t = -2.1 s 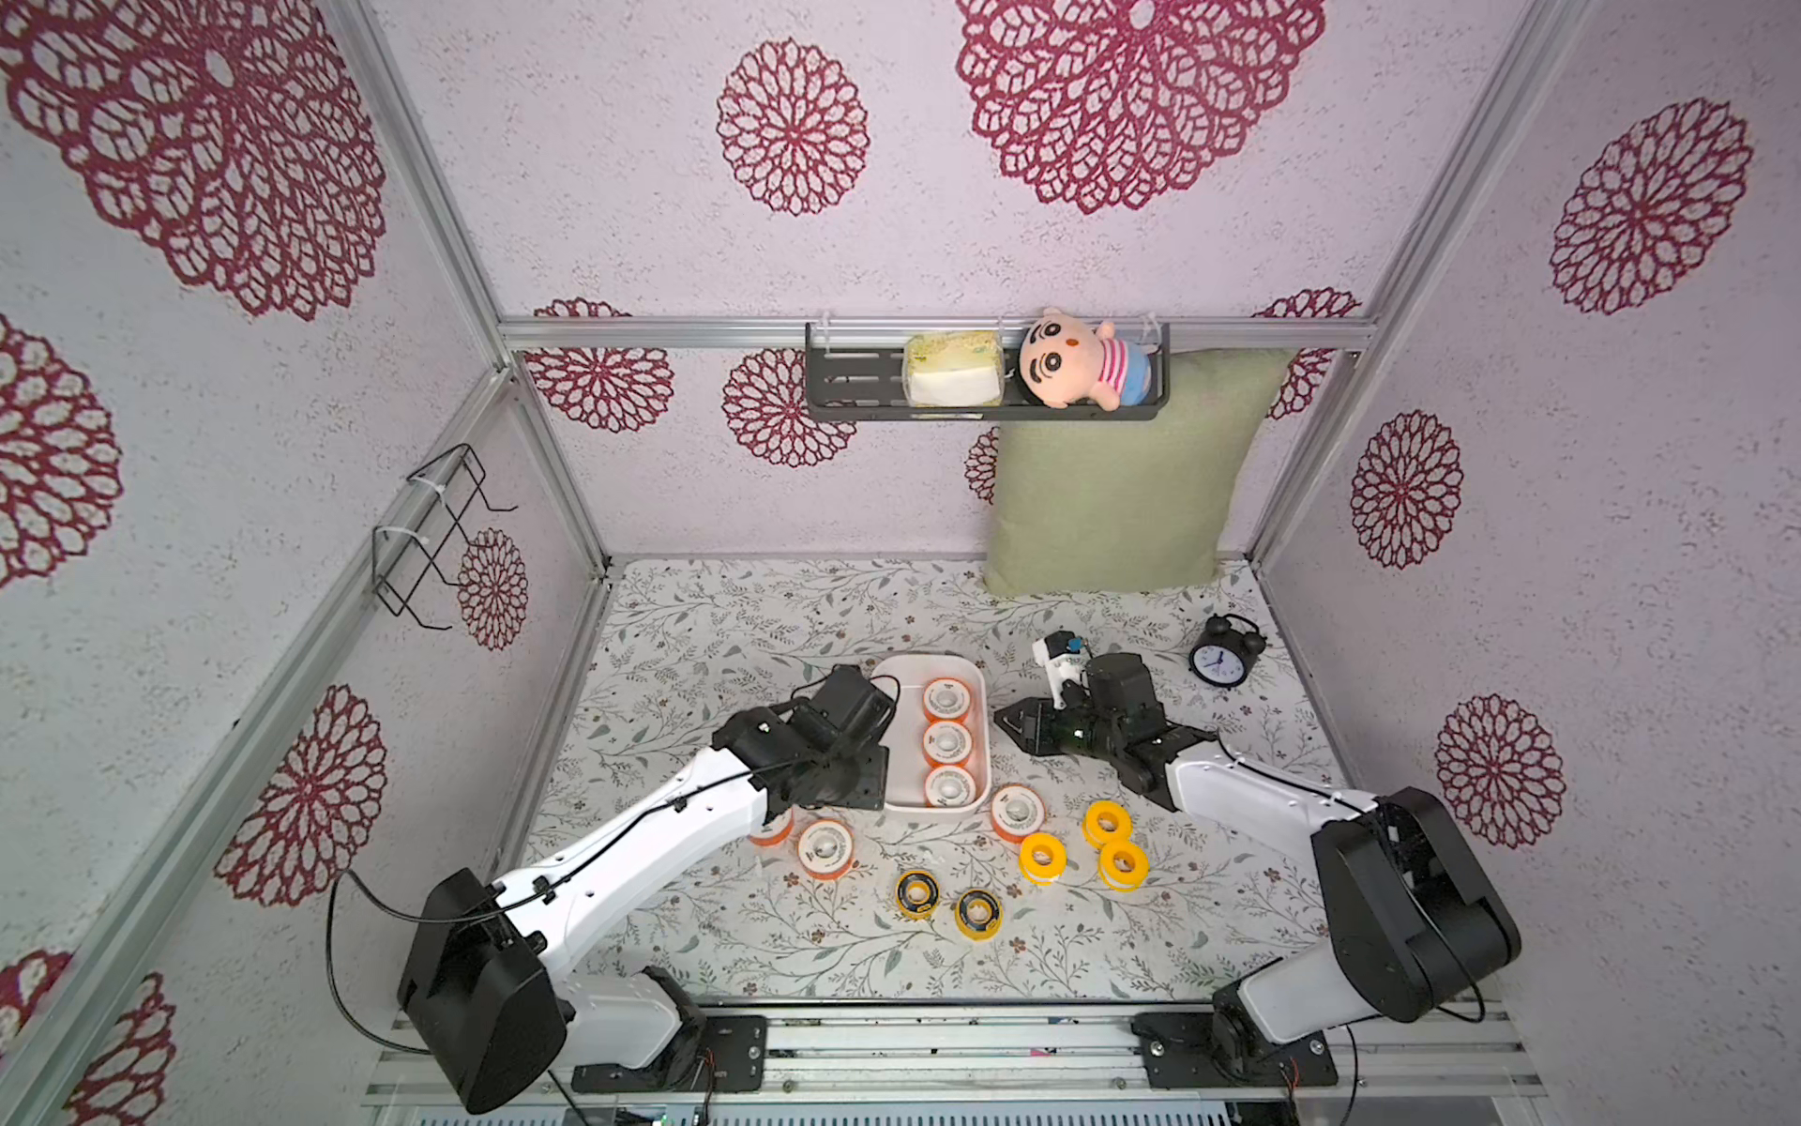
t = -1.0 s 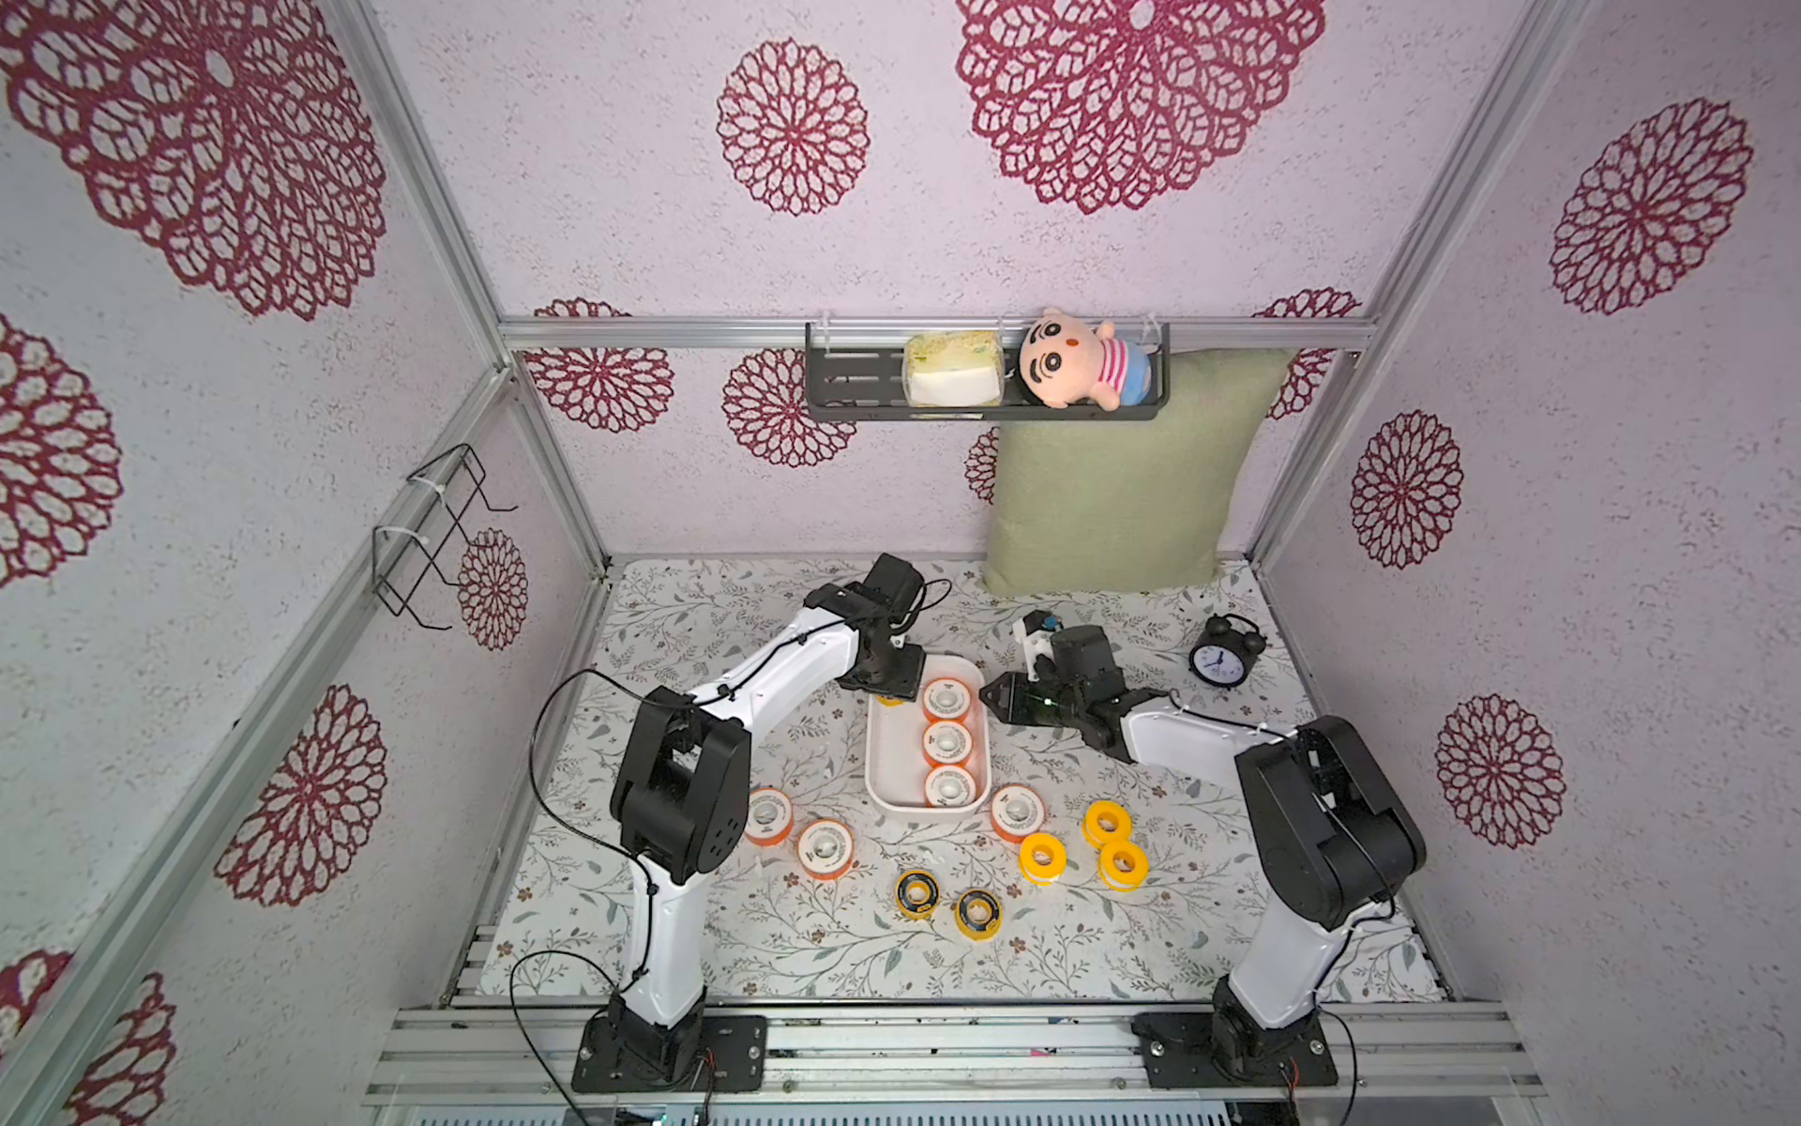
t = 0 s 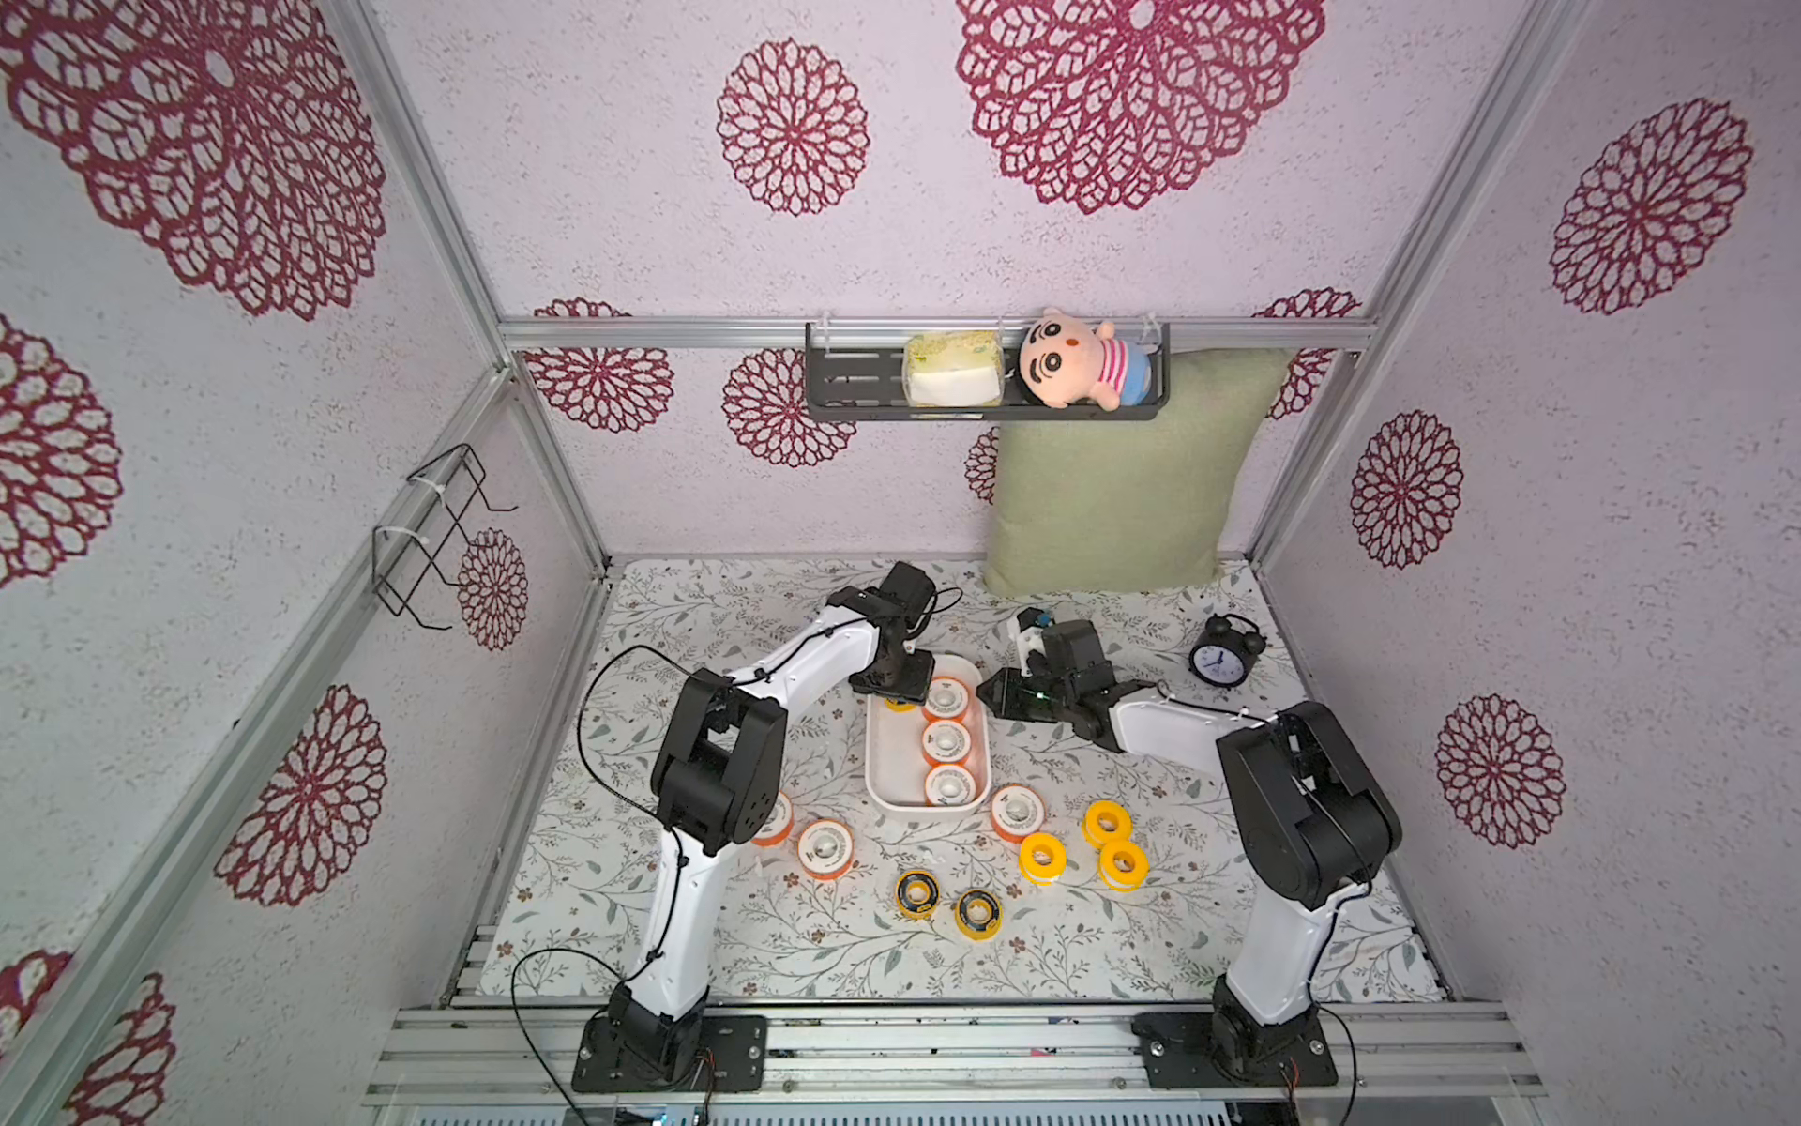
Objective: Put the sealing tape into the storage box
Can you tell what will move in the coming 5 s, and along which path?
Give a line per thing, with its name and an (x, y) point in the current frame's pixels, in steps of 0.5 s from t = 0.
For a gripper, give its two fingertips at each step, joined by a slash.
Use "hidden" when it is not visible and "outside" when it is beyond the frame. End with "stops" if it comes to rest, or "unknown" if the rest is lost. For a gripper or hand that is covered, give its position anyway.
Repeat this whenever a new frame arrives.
robot's left gripper: (883, 688)/(919, 694) (881, 683)/(917, 690) (884, 687)/(920, 695) (879, 685)/(923, 696) (882, 685)/(916, 694) (859, 652)/(901, 657) (787, 667)/(832, 666) (762, 683)/(807, 680) stops
robot's right gripper: (979, 690)/(986, 691) (978, 690)/(986, 691) (978, 690)/(986, 691) (977, 690)/(985, 691) (977, 690)/(985, 691) (985, 682)/(999, 683) (997, 725)/(1018, 720) (969, 845)/(993, 827) (955, 913)/(990, 877) (962, 927)/(999, 887) (965, 929)/(999, 893)

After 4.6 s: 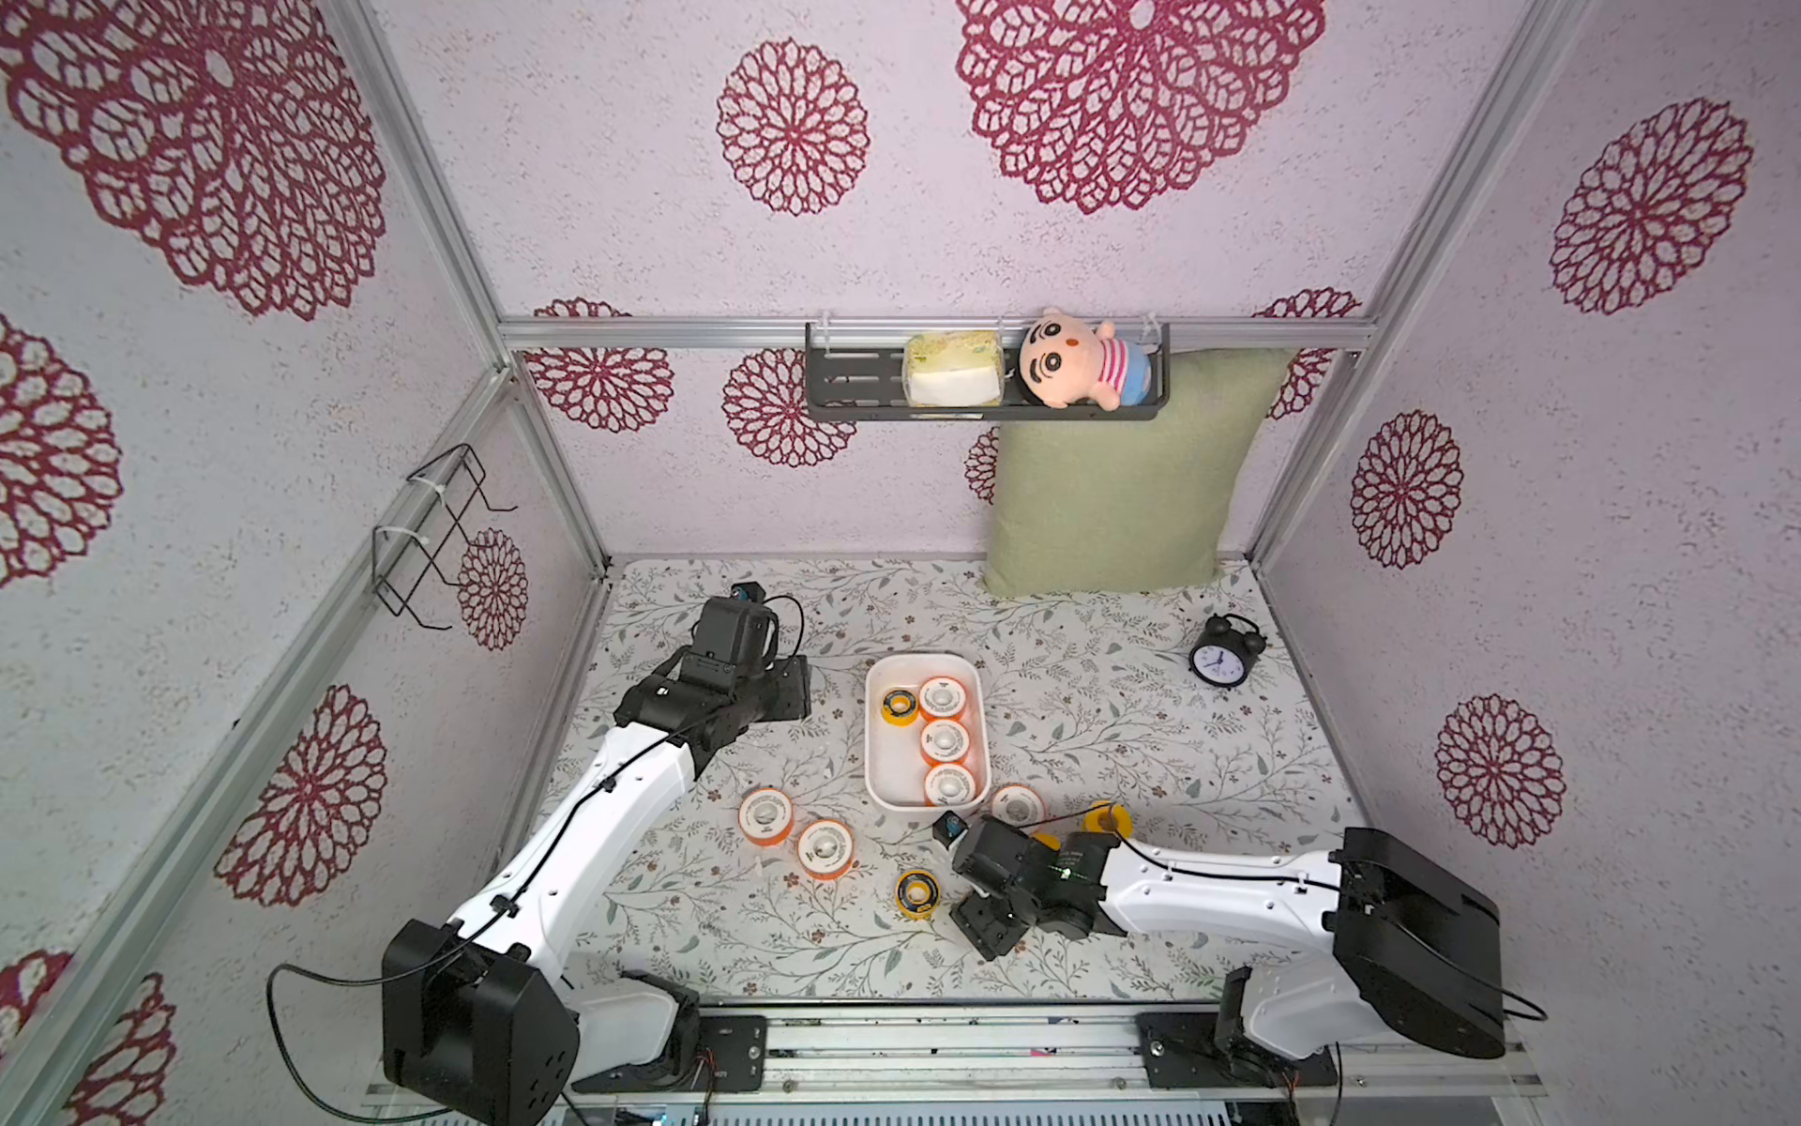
yellow and black tape roll: hidden hidden hidden (968, 839) (960, 766) hidden hidden hidden hidden hidden hidden
robot's right gripper: (962, 927)/(999, 888) (966, 929)/(999, 893) (966, 925)/(996, 894) (956, 854)/(987, 831) (931, 744)/(962, 730) (898, 732)/(929, 718) (881, 736)/(913, 721) (881, 738)/(913, 721) (882, 744)/(915, 725) (881, 743)/(918, 722) (934, 687)/(970, 678)

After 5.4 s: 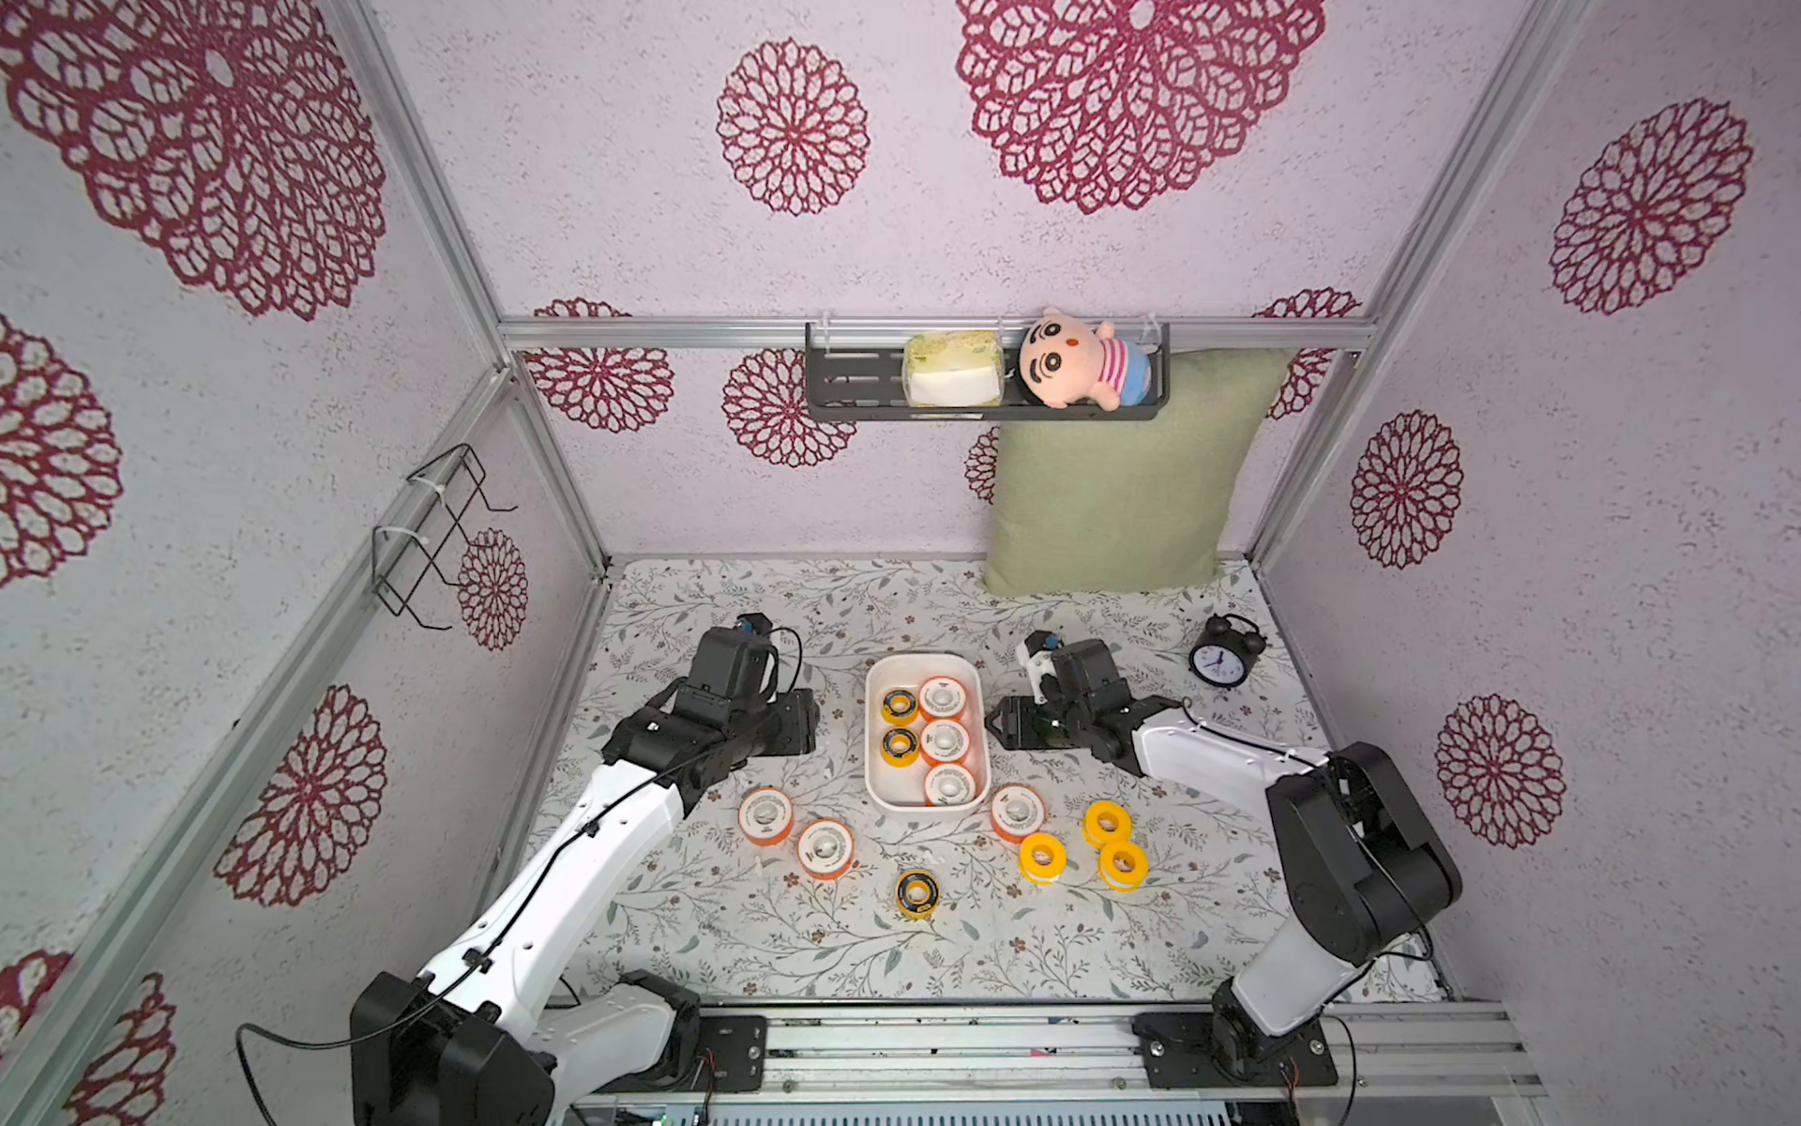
yellow and black tape roll: (917, 892) (917, 892) hidden hidden hidden hidden hidden hidden hidden hidden (898, 788)
robot's left gripper: (774, 717)/(820, 715) (868, 795)/(915, 808) (903, 850)/(956, 884) (899, 871)/(950, 911) (891, 881)/(936, 917) (897, 884)/(932, 912) (897, 864)/(932, 891) (866, 763)/(907, 777) (870, 747)/(909, 761) (882, 762)/(919, 780) (882, 771)/(919, 794)

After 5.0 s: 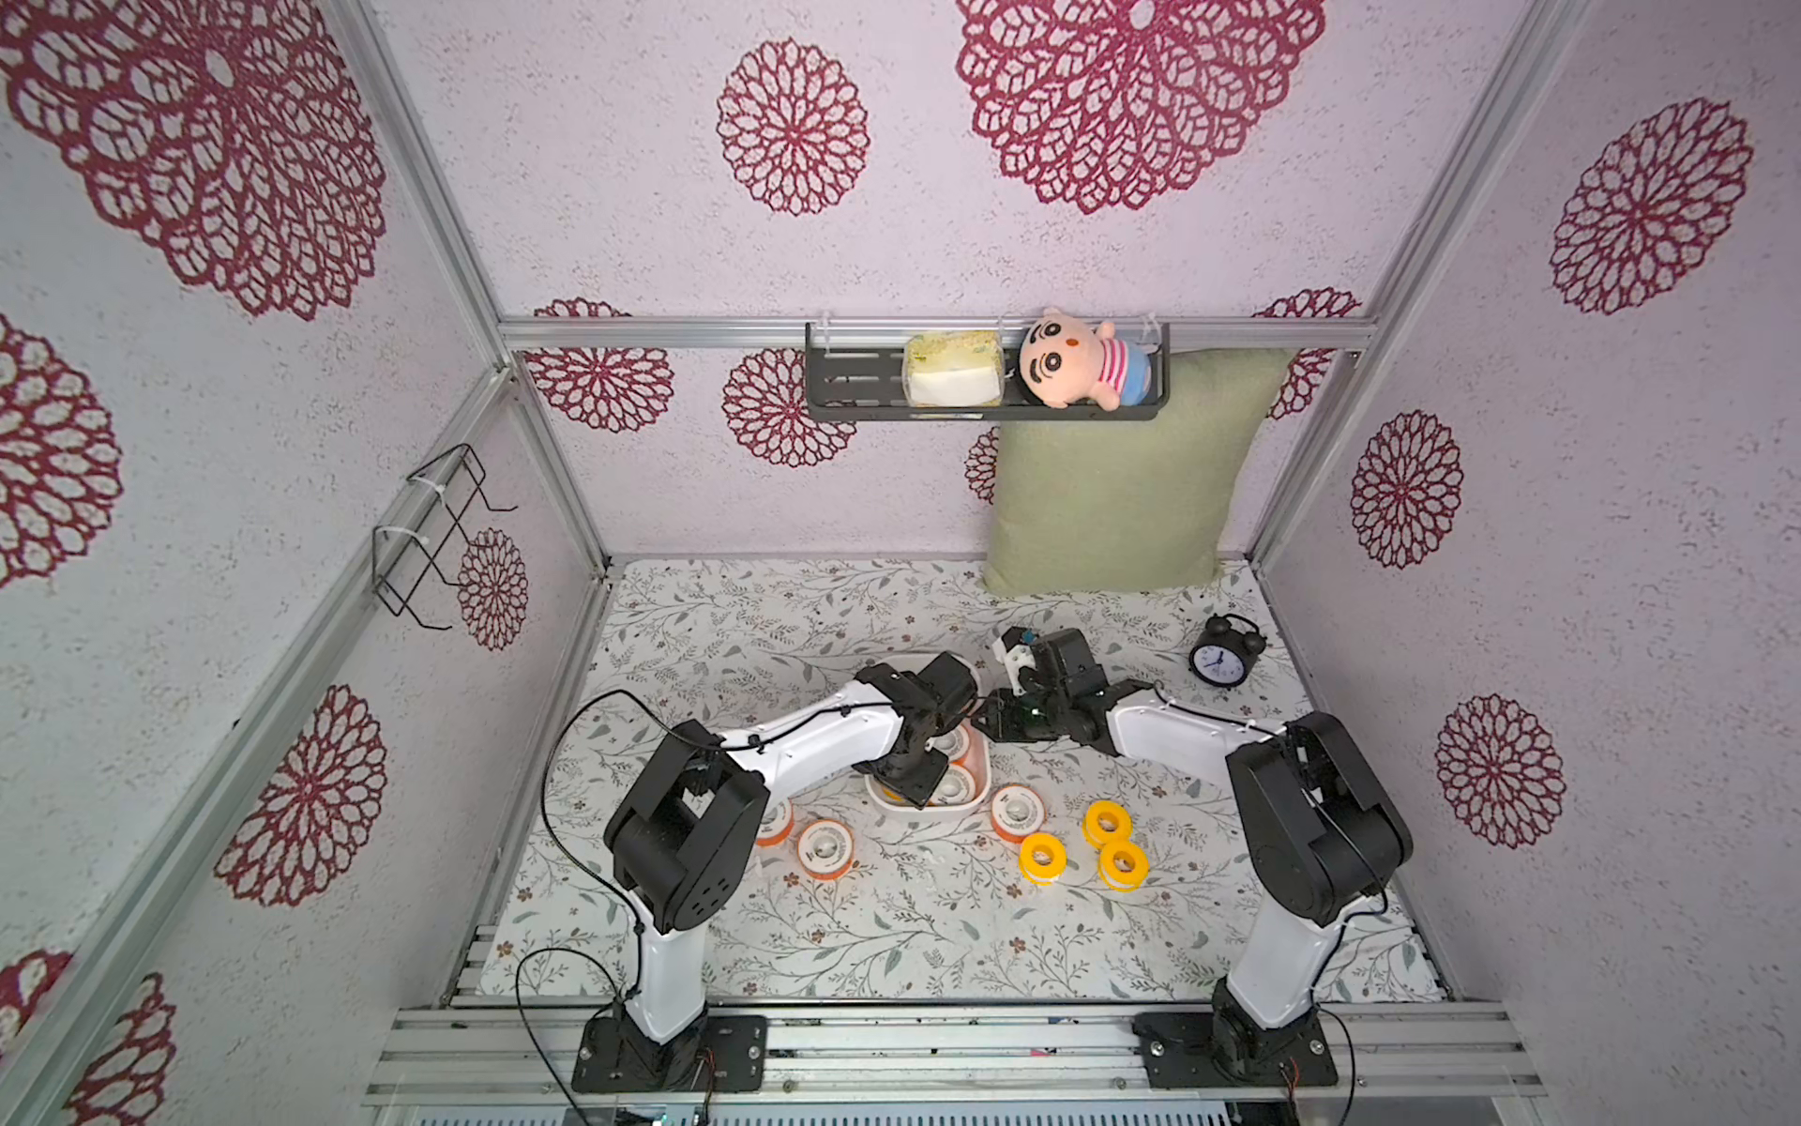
robot's left gripper: (882, 771)/(919, 794) (881, 773)/(922, 800) (882, 754)/(927, 782) (810, 699)/(862, 705) (744, 692)/(794, 682) stops
robot's right gripper: (972, 720)/(983, 721) (972, 720)/(983, 721) (971, 720)/(984, 721) (982, 691)/(1004, 691) (1021, 711)/(1045, 709) (1016, 776)/(1039, 771) (1000, 817)/(1019, 810) (1002, 822)/(1023, 814) stops

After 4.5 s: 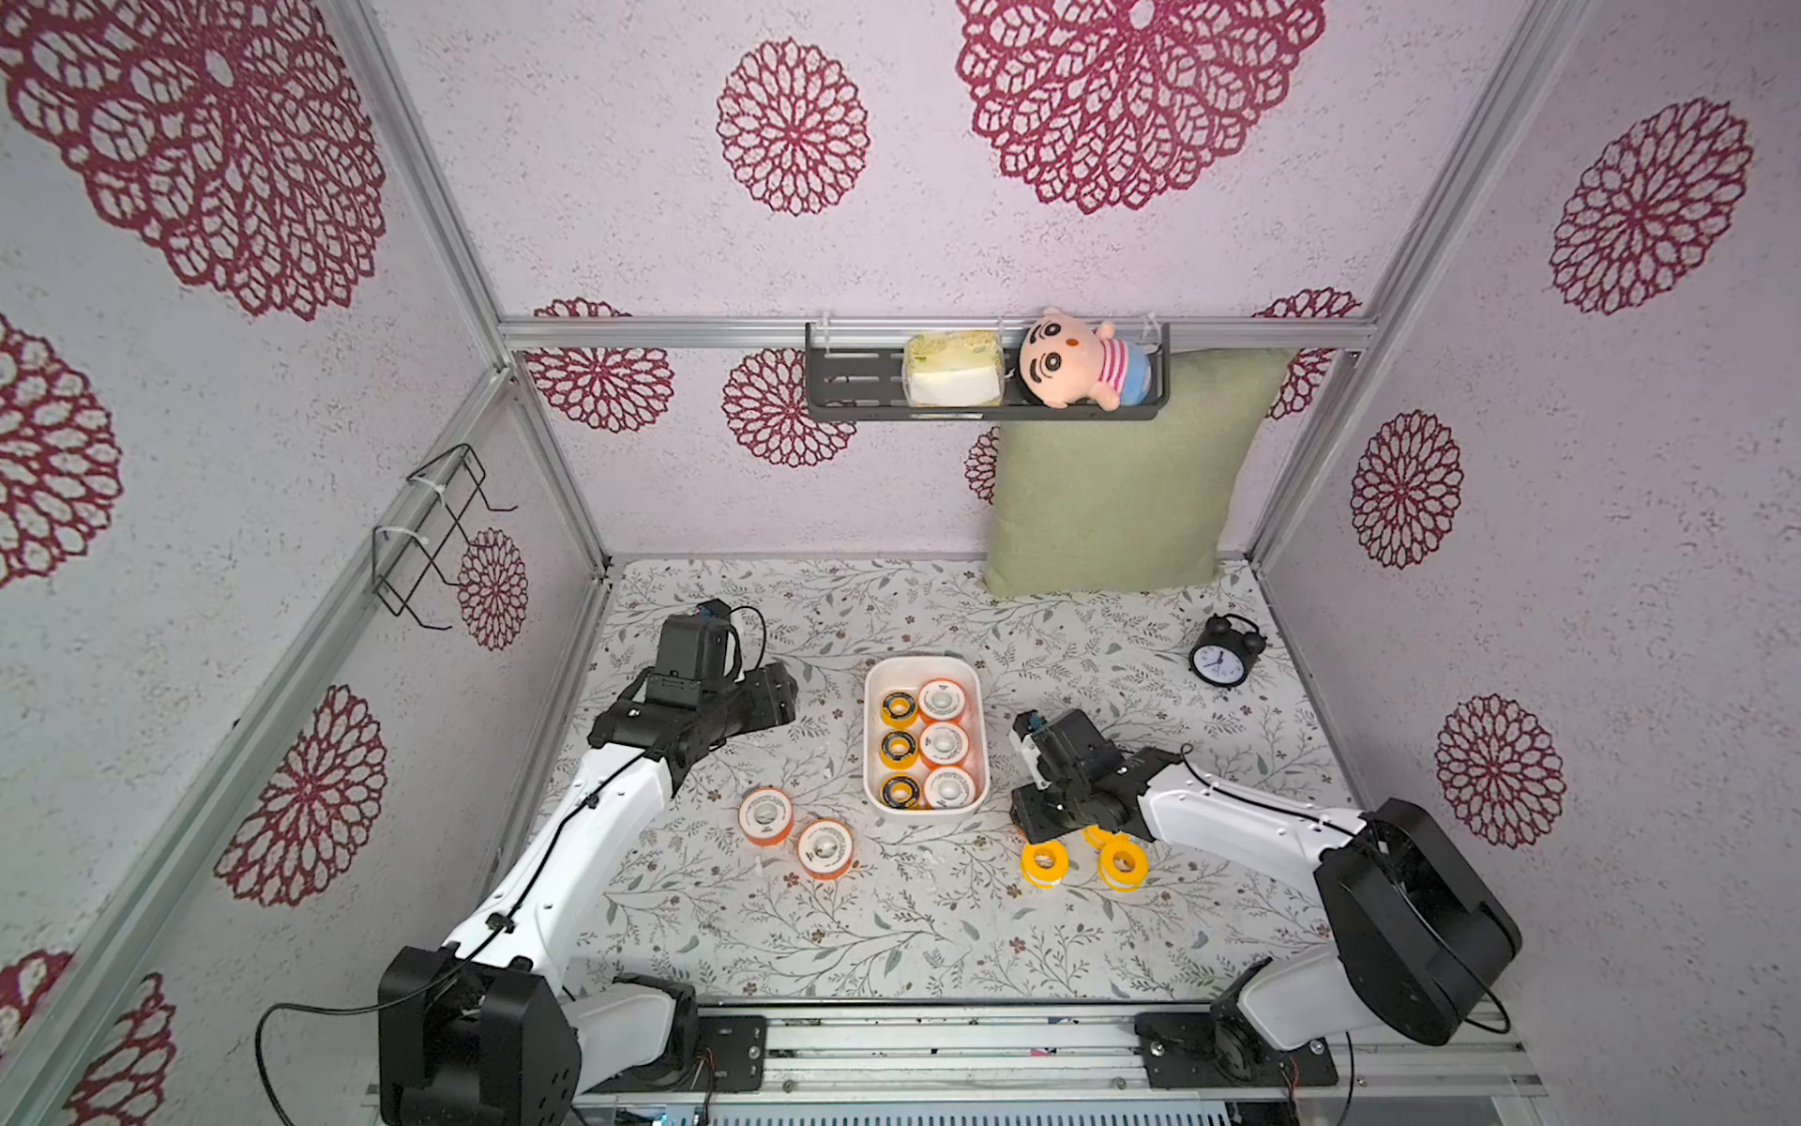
orange and white tape roll: (1036, 814) (1038, 796) (1040, 779) (1024, 739) (978, 695) (945, 695) stops
robot's left gripper: (747, 699)/(795, 687) (747, 699)/(795, 687) (763, 704)/(809, 694) (839, 718)/(867, 712) (857, 728)/(871, 726) (864, 731)/(872, 729) (864, 731)/(872, 729) (864, 731)/(872, 729) (864, 731)/(873, 729) (856, 722)/(880, 717) (834, 703)/(864, 698)
robot's right gripper: (1014, 818)/(1042, 808) (1014, 819)/(1036, 811) (1022, 798)/(1039, 793) (1009, 745)/(1023, 743) (961, 695)/(975, 693) (927, 697)/(941, 693) (927, 698)/(941, 693) (926, 694)/(941, 689) (921, 699)/(946, 689) (923, 690)/(952, 679) (975, 678)/(1003, 674)

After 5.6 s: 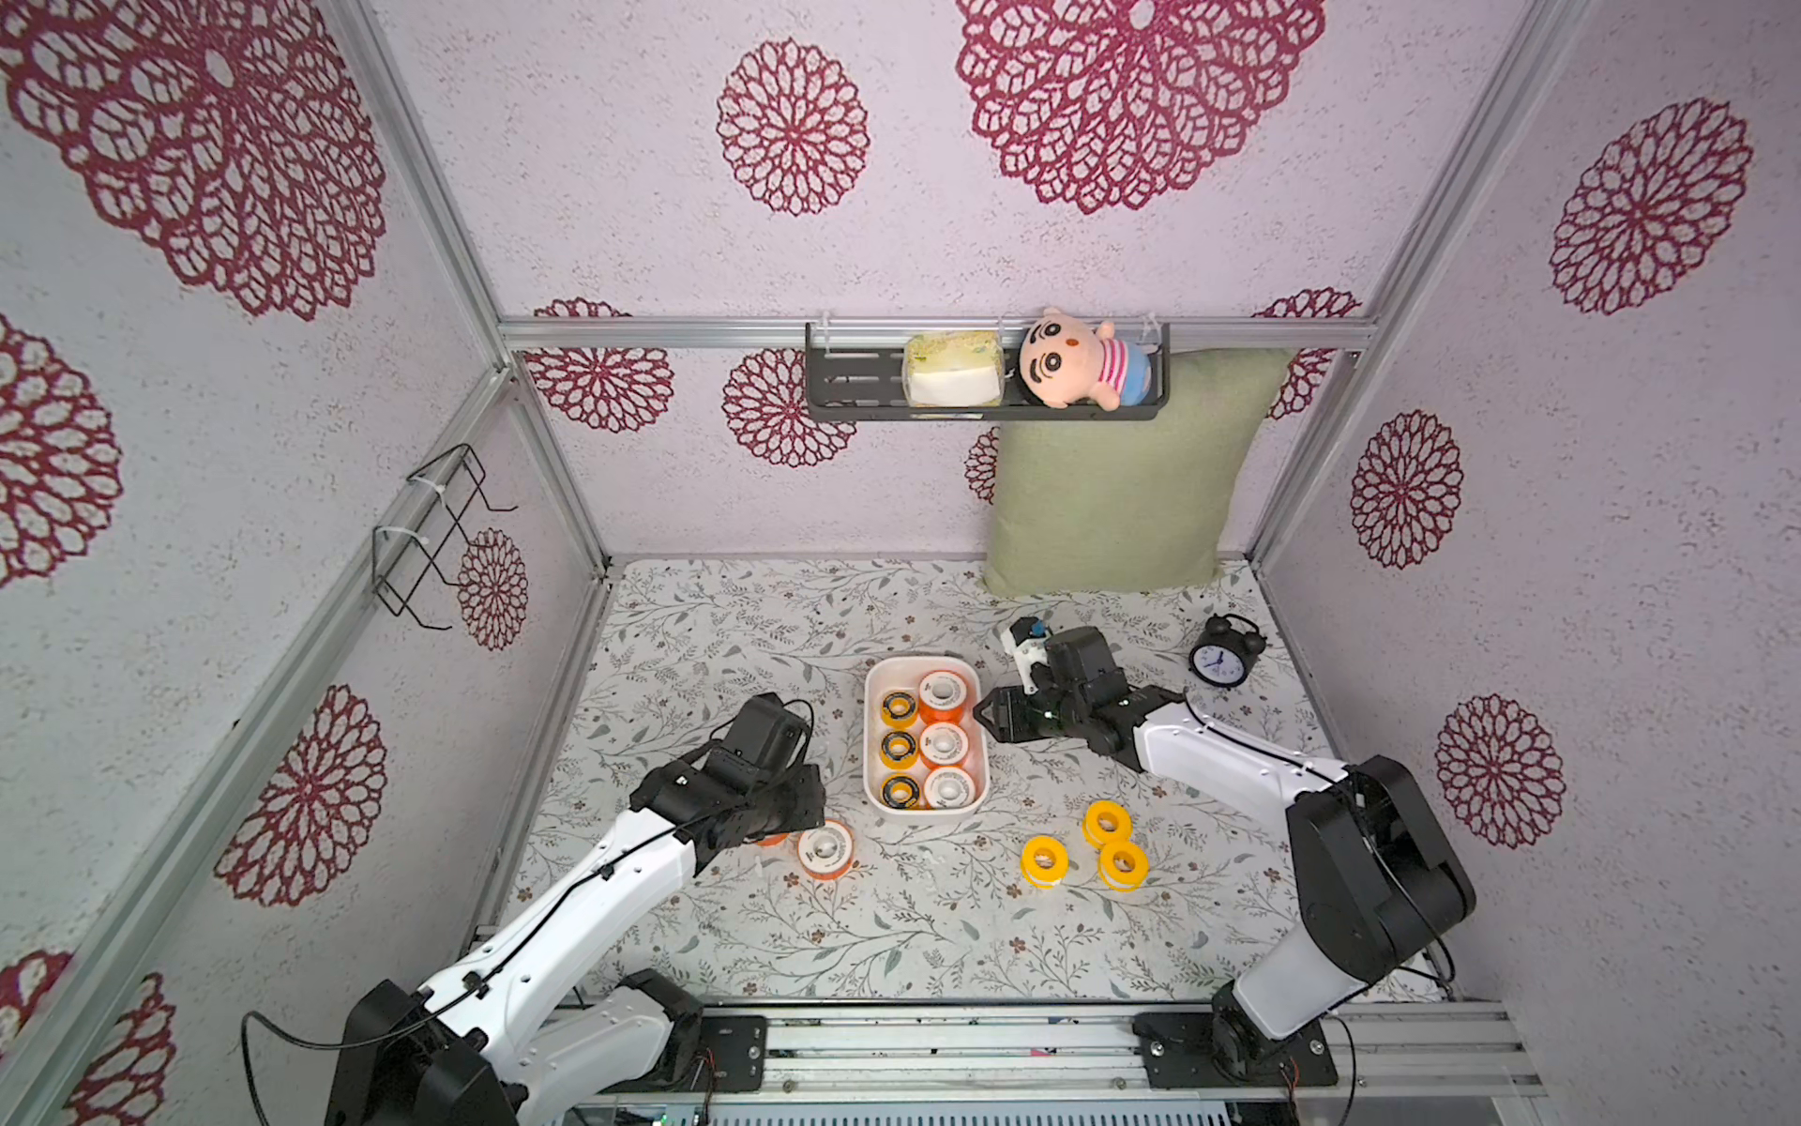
orange and white tape roll: (824, 847) (824, 847) (824, 847) (824, 847) (819, 850) (818, 854) (818, 851) (842, 812) (892, 746) (924, 729) (934, 741)
robot's left gripper: (789, 802)/(824, 797) (785, 859)/(823, 853) (797, 851)/(828, 846) (795, 848)/(827, 843) (793, 841)/(829, 835) (779, 855)/(818, 849) (792, 858)/(814, 854) (801, 808)/(822, 805) (862, 728)/(882, 729) (905, 729)/(924, 731) (914, 741)/(932, 743)

